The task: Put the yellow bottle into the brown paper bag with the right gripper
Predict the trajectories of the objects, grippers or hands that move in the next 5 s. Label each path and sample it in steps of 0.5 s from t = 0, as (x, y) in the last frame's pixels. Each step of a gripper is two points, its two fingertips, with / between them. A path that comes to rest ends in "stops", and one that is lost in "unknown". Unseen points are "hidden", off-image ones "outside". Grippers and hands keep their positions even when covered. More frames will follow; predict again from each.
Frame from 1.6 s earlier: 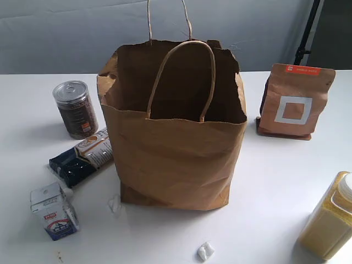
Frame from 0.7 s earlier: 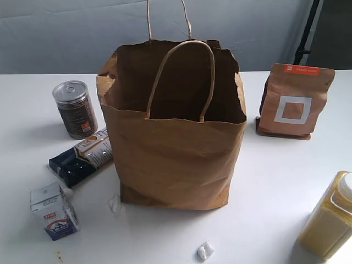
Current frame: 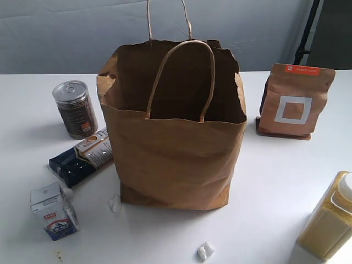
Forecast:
yellow bottle with white cap: (331, 216) (332, 218) (333, 219) (328, 206) (303, 131) (279, 45) (244, 34) (202, 71) (184, 103) (179, 133) hidden
right gripper: outside outside outside (315, 189)/(340, 204) (298, 125)/(307, 142) (287, 36)/(300, 42) (250, 20)/(267, 23) (194, 53)/(216, 57) (171, 83)/(197, 85) (168, 81)/(197, 84) (167, 76)/(198, 80)

